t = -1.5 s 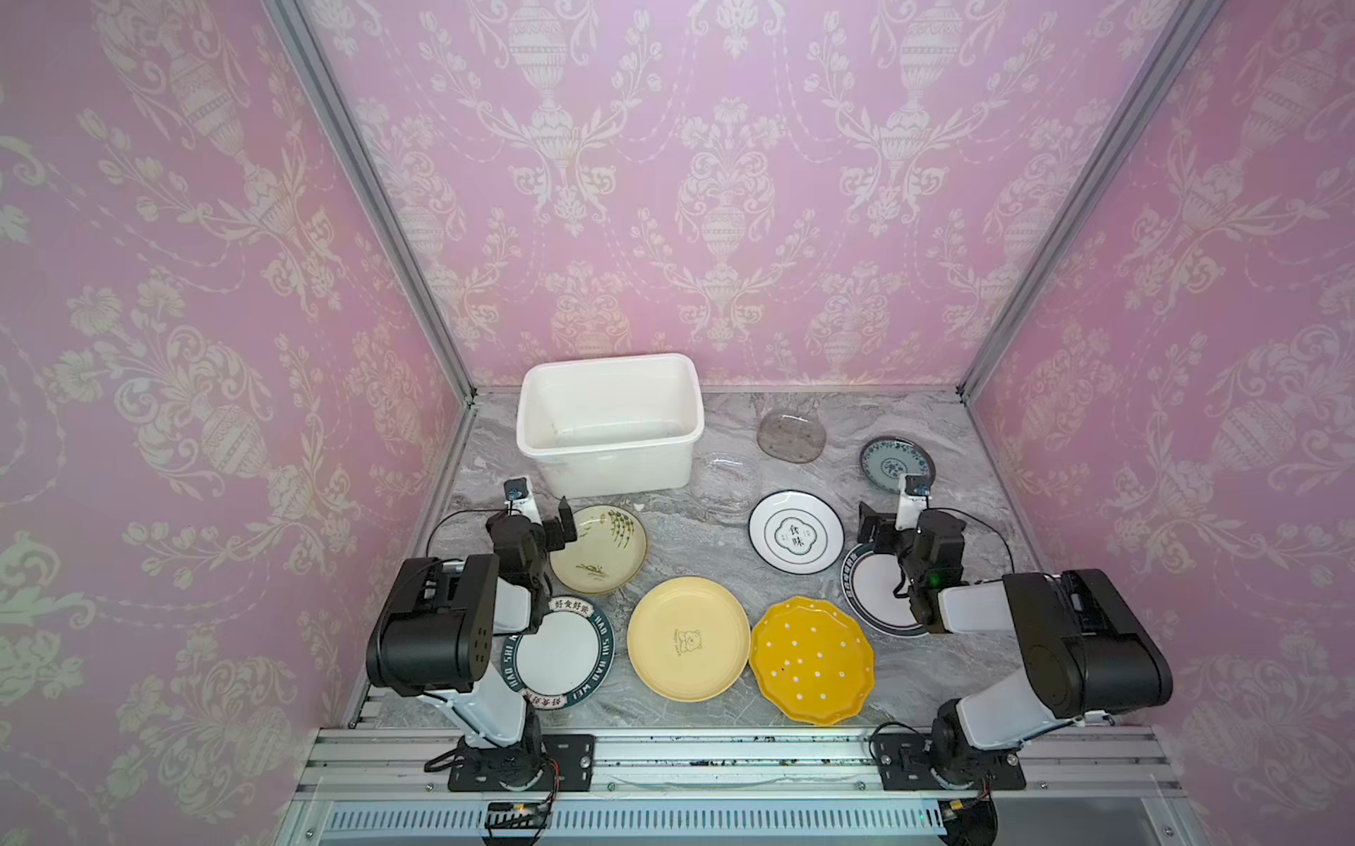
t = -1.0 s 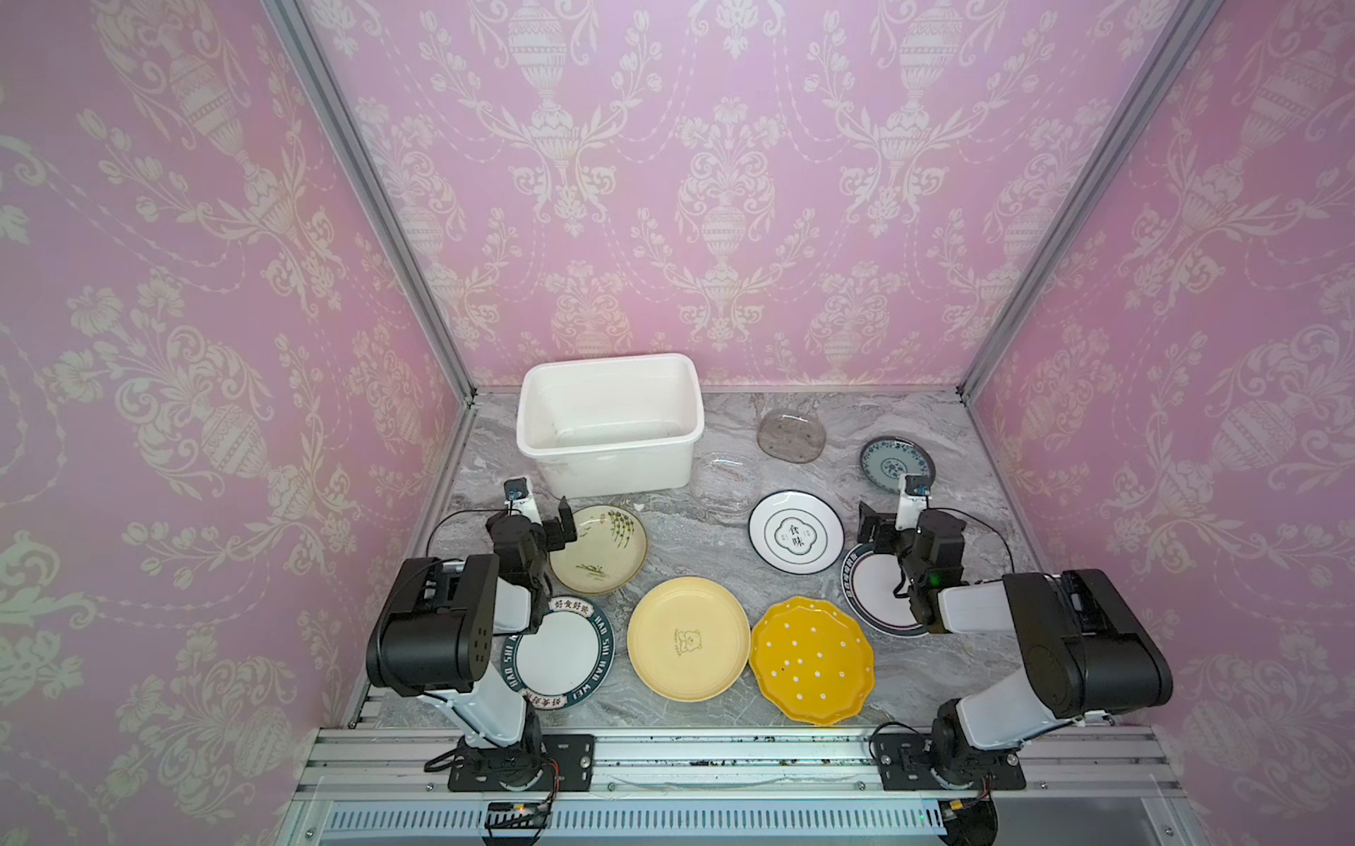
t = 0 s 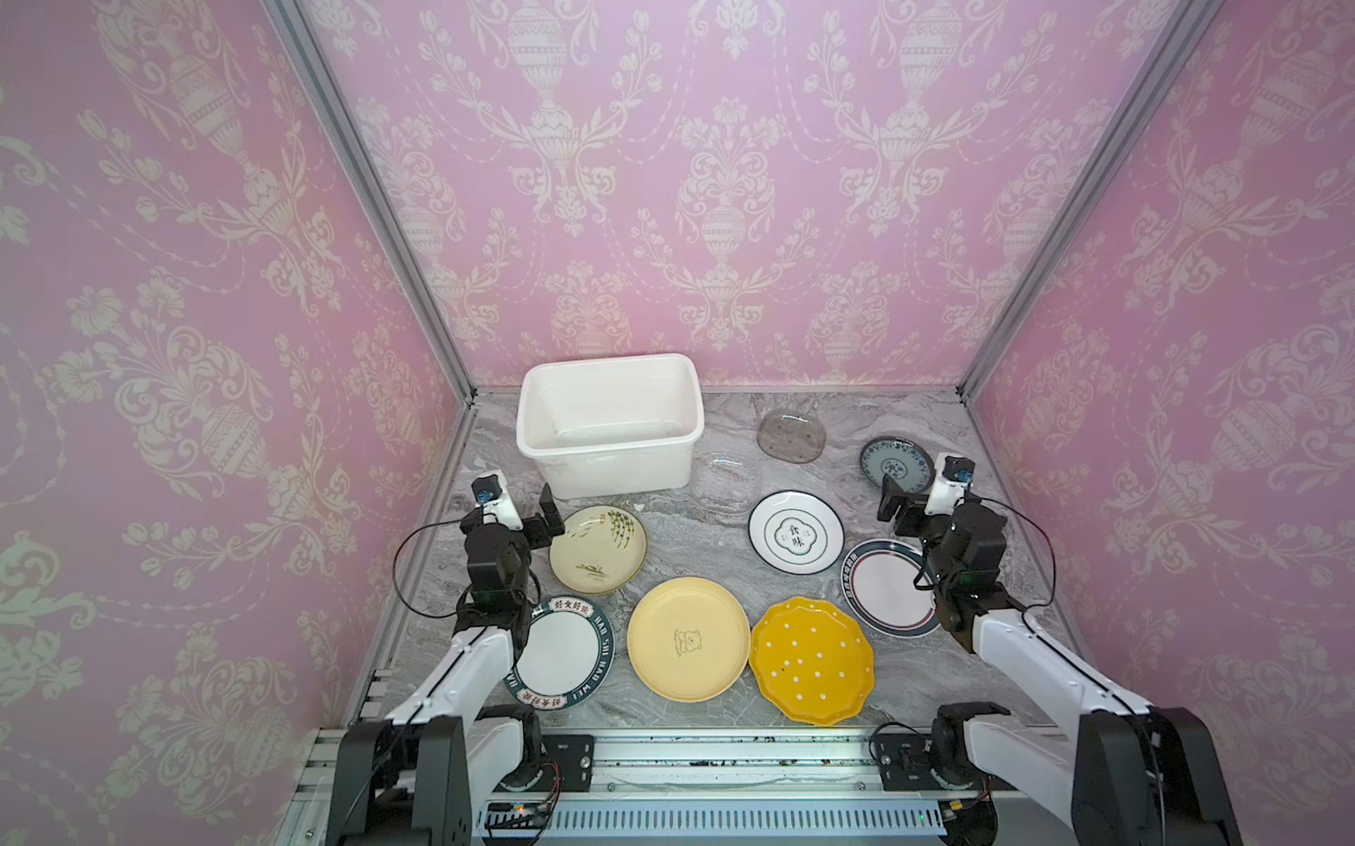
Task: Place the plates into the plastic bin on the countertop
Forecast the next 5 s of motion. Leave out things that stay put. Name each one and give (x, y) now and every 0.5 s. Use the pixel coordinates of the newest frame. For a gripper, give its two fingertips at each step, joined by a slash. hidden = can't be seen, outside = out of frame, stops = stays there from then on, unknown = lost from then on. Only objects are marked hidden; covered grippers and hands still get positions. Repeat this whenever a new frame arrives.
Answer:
pale yellow plate: (688, 639) (688, 639) (688, 639) (688, 639) (688, 639) (688, 638) (680, 585) (661, 461) (625, 383) (606, 383) (599, 384)
robot's left gripper: (492, 499)/(548, 487) (485, 555)/(526, 518) (539, 574)/(568, 528) (534, 613)/(569, 562) (536, 610)/(570, 560) (538, 610)/(571, 559) (543, 592)/(576, 547) (482, 548)/(519, 500) (484, 509)/(521, 461) (489, 511)/(526, 463) (492, 517)/(528, 469)
robot's right gripper: (885, 476)/(940, 482) (904, 481)/(946, 504) (802, 531)/(843, 536) (719, 594)/(755, 577) (720, 611)/(745, 599) (730, 610)/(732, 609) (733, 574)/(735, 573) (724, 456)/(726, 456) (679, 398)/(680, 399) (652, 399)/(654, 400) (647, 401)/(648, 401)

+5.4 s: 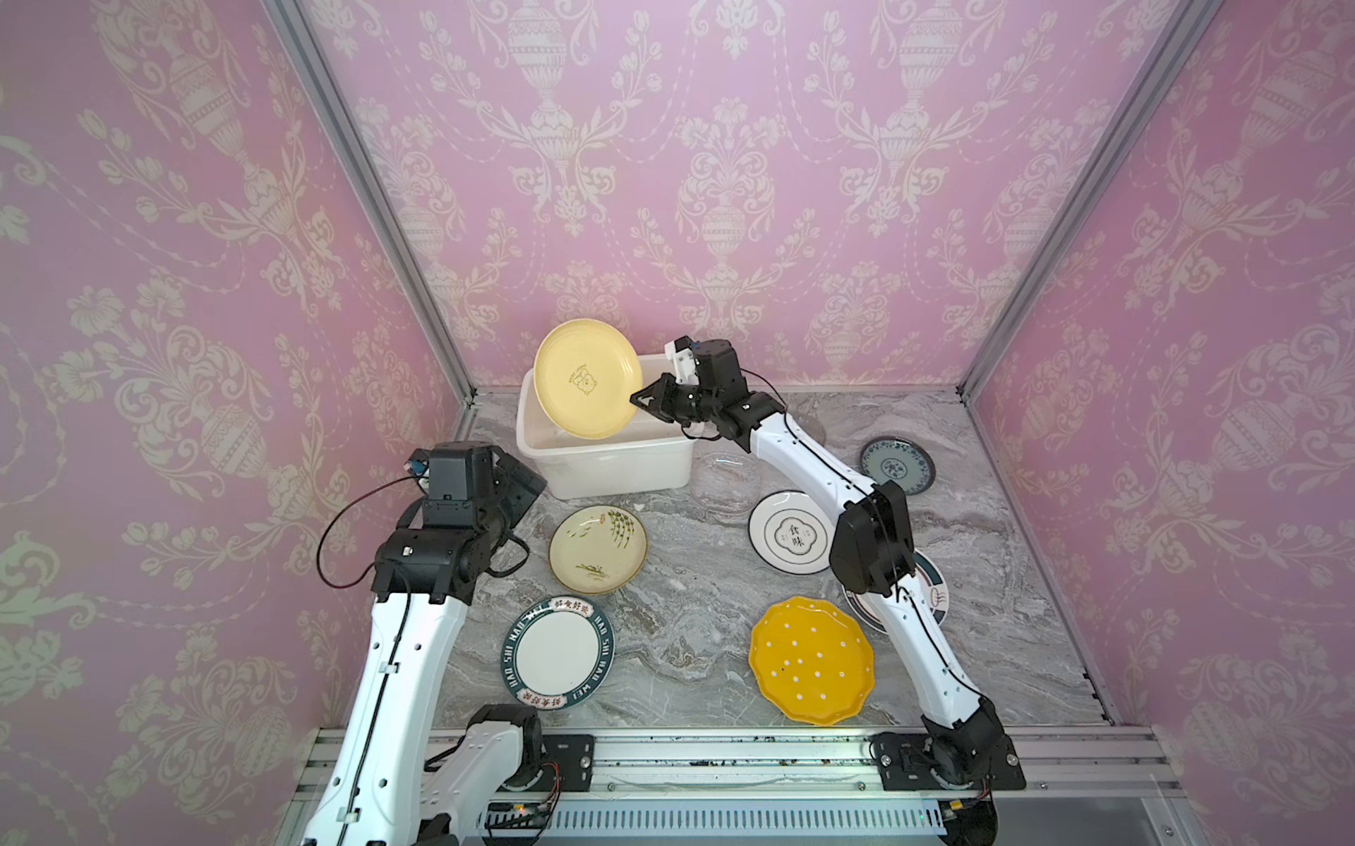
pale yellow plate: (589, 379) (598, 404) (608, 416) (606, 418) (604, 429) (605, 435) (612, 449) stops
robot's left gripper: (492, 519)/(528, 472) (493, 519)/(529, 471) (493, 519)/(530, 471) (493, 522)/(530, 474) (495, 523)/(532, 475) (496, 524)/(533, 476) (496, 525)/(534, 477) (497, 527)/(534, 479) (499, 505)/(543, 462) (609, 526)/(658, 503) (694, 628)/(751, 629)
robot's right gripper: (632, 396)/(634, 397) (637, 414)/(639, 414) (655, 434)/(656, 435) (658, 433)/(660, 434) (654, 449)/(656, 449) (652, 448)/(655, 448) (650, 446)/(656, 447) (642, 443)/(657, 446) (633, 401)/(672, 405) (751, 455)/(797, 461) (832, 615)/(888, 629)

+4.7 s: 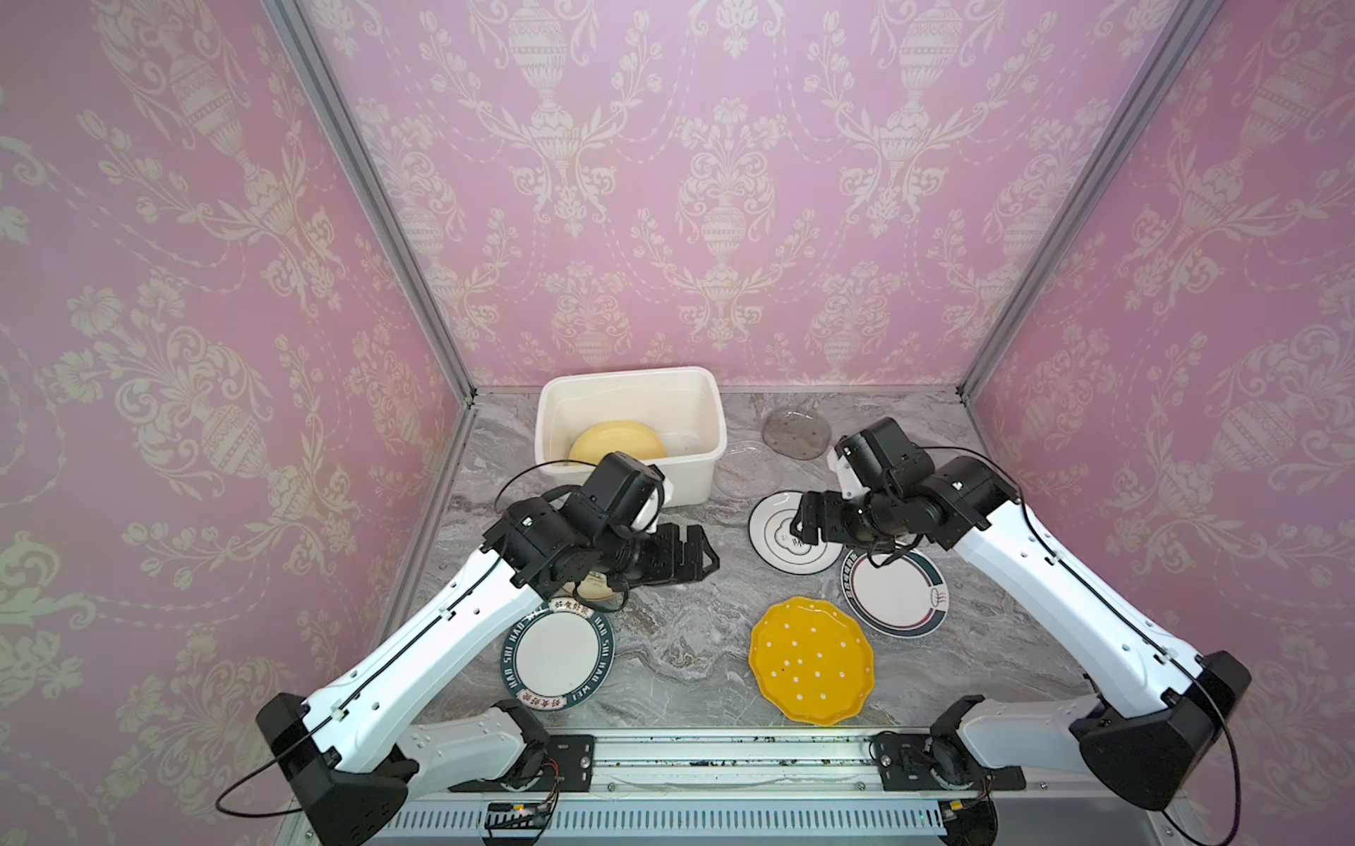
yellow polka-dot plate: (811, 660) (811, 660) (811, 660) (811, 660) (807, 659) (800, 654) (799, 645) (798, 636) (798, 631) (801, 588) (775, 507)
robot's left gripper: (661, 571)/(716, 562) (710, 631)/(766, 631) (747, 637)/(798, 631) (746, 644)/(793, 629) (749, 645)/(793, 625) (745, 646)/(787, 625) (744, 645)/(786, 624) (746, 645)/(788, 623) (749, 644)/(791, 622) (742, 587)/(785, 571) (620, 518)/(668, 506)
robot's right gripper: (791, 526)/(842, 533) (840, 642)/(897, 661) (835, 643)/(888, 675) (824, 641)/(872, 676) (817, 636)/(862, 671) (809, 633)/(844, 665) (812, 635)/(837, 660) (808, 625)/(822, 641) (815, 627)/(822, 635) (831, 586)/(839, 593) (801, 507)/(809, 514)

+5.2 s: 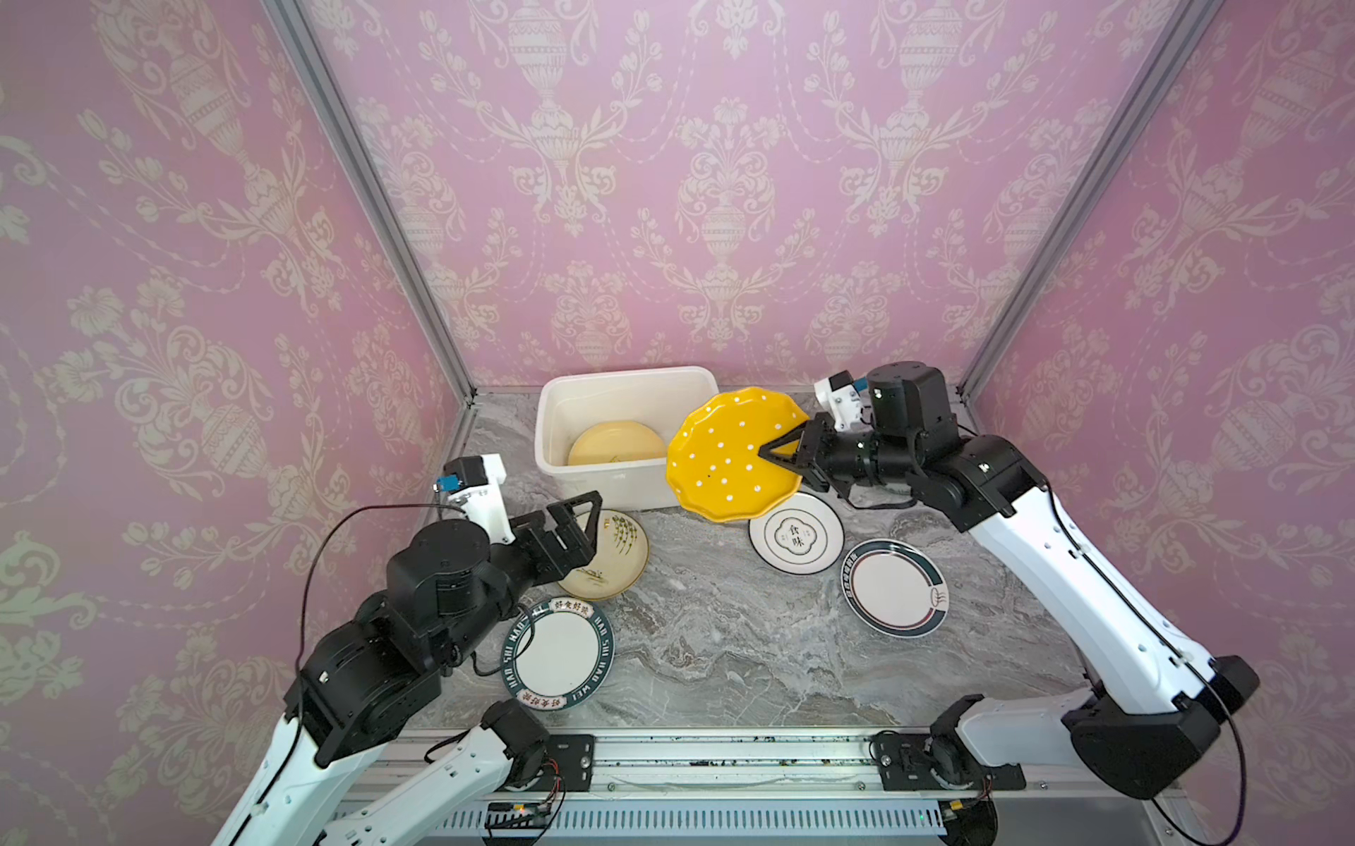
yellow polka-dot plate: (737, 455) (665, 398) (612, 415) (604, 422) (604, 429) (608, 434) (611, 437) (616, 442) (620, 448) stops
robot's left gripper: (547, 516)/(603, 498) (445, 508)/(515, 476) (482, 485)/(554, 458) (511, 490)/(576, 462) (529, 501)/(590, 472) (526, 508)/(586, 477) (521, 517)/(580, 485) stops
robot's right gripper: (761, 452)/(769, 459) (687, 395)/(693, 403) (630, 408)/(636, 415) (617, 412)/(622, 419) (617, 426)/(623, 433) (621, 432)/(627, 438) (624, 437)/(631, 442) (626, 440)/(635, 446) (625, 448)/(644, 457) (639, 470)/(671, 474) (636, 472)/(671, 472)

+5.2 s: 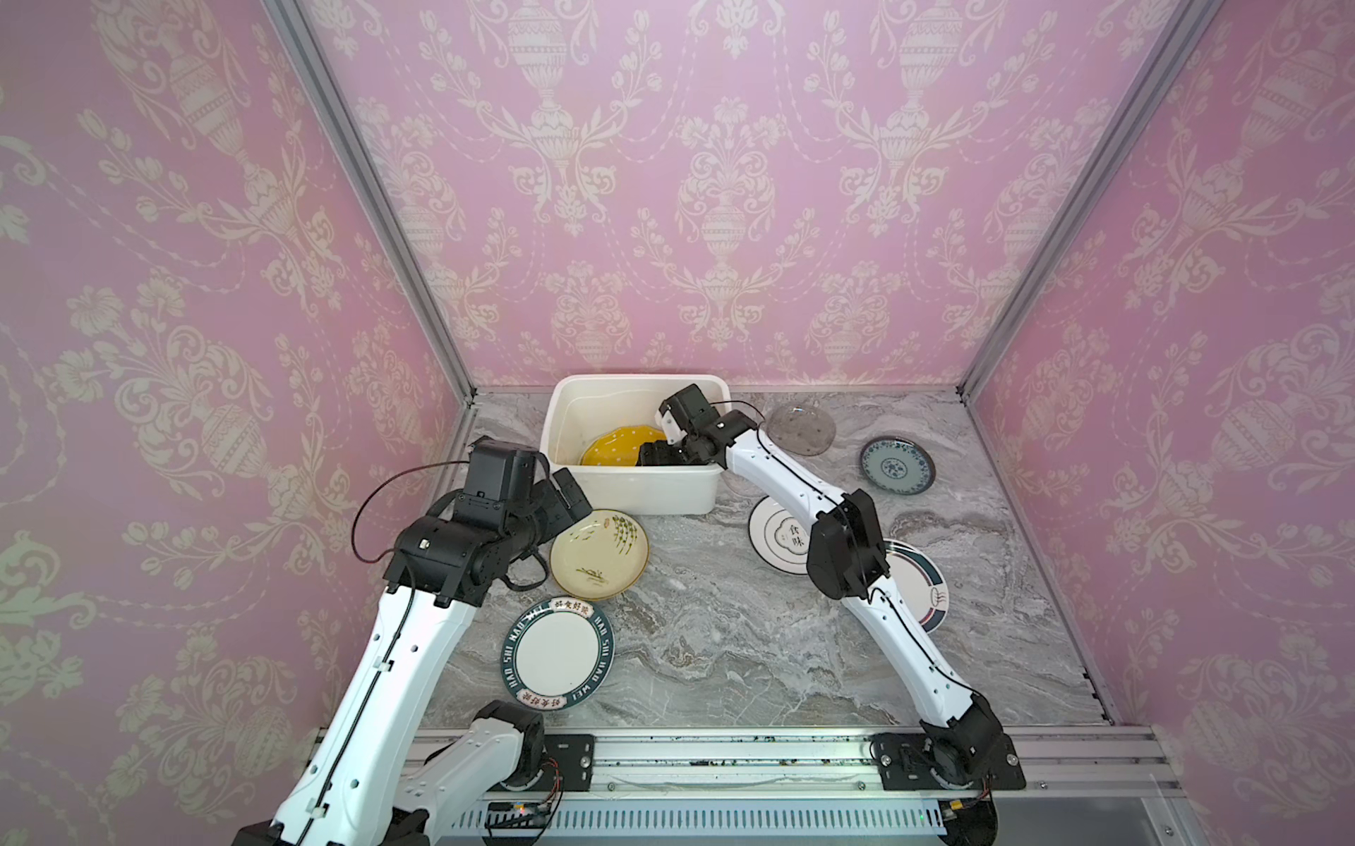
robot's left gripper: (525, 527)/(580, 492) (523, 526)/(577, 490) (508, 511)/(567, 478) (492, 518)/(554, 482) (537, 578)/(594, 540) (492, 625)/(555, 583) (473, 652)/(535, 604) (487, 643)/(545, 596) stops
robot's right gripper: (635, 472)/(670, 472) (628, 469)/(668, 467) (617, 419)/(658, 415) (632, 402)/(674, 404) (694, 472)/(734, 479) (679, 575)/(715, 582) (633, 642)/(664, 648) (612, 652)/(630, 660) (605, 654)/(611, 657) (607, 657)/(609, 658) (630, 650)/(632, 651)

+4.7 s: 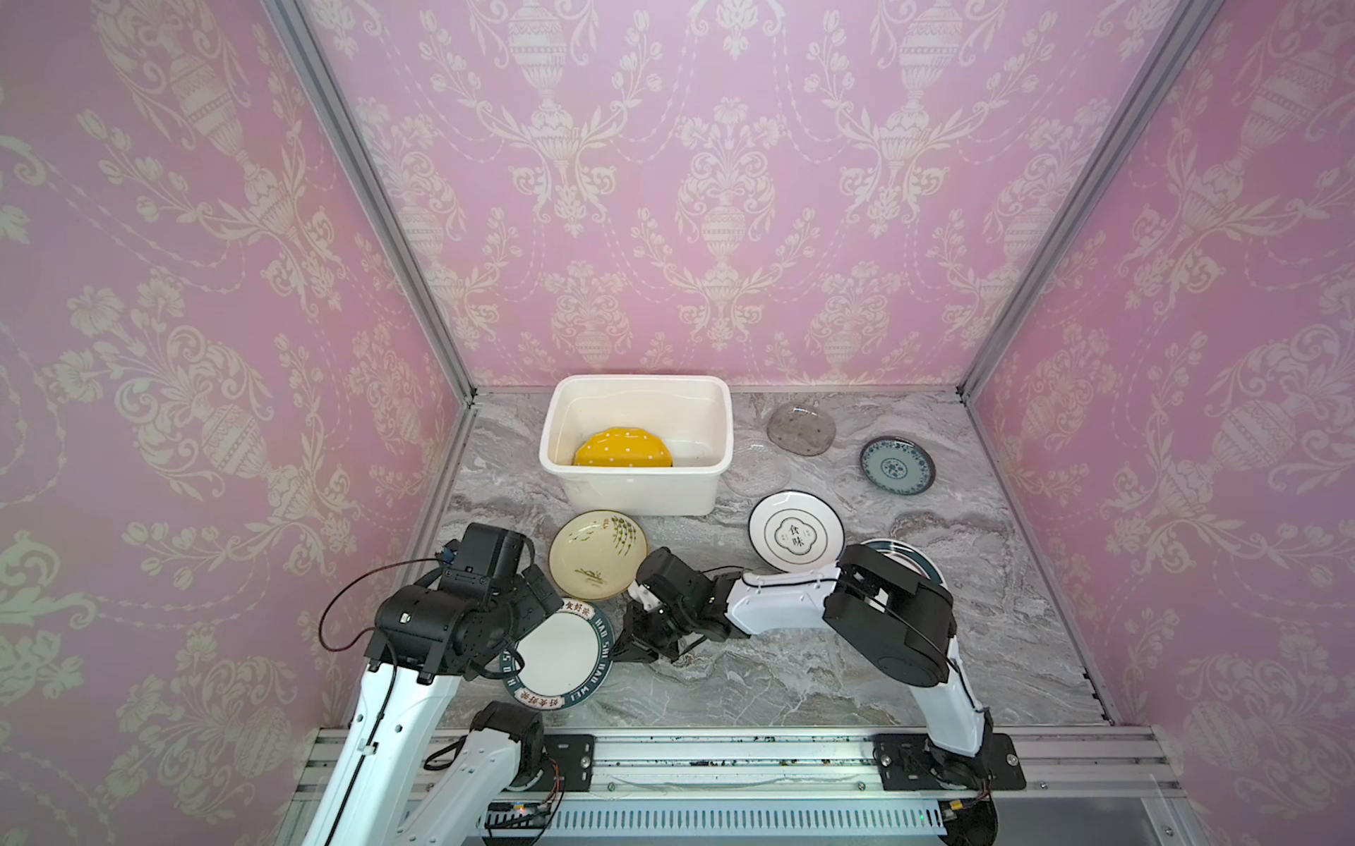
white plate with green rim: (555, 654) (595, 652) (641, 649) (695, 638) (732, 627) (742, 627) (740, 629) (739, 630) (739, 628) (736, 615) (735, 605)
robot's left gripper: (489, 643)/(547, 597) (490, 641)/(549, 597) (534, 627)/(593, 600) (587, 627)/(638, 599) (637, 623)/(683, 592) (653, 618)/(696, 583) (668, 625)/(710, 592) (685, 627)/(728, 595) stops
robot's right gripper: (610, 656)/(611, 657) (642, 649)/(644, 650) (696, 648)/(698, 649) (754, 638)/(755, 638) (783, 635)/(786, 636) (789, 636)/(799, 640) (785, 631)/(801, 637) (771, 621)/(794, 632) (766, 624)/(784, 634) (759, 600)/(772, 609) (749, 601)/(755, 605)

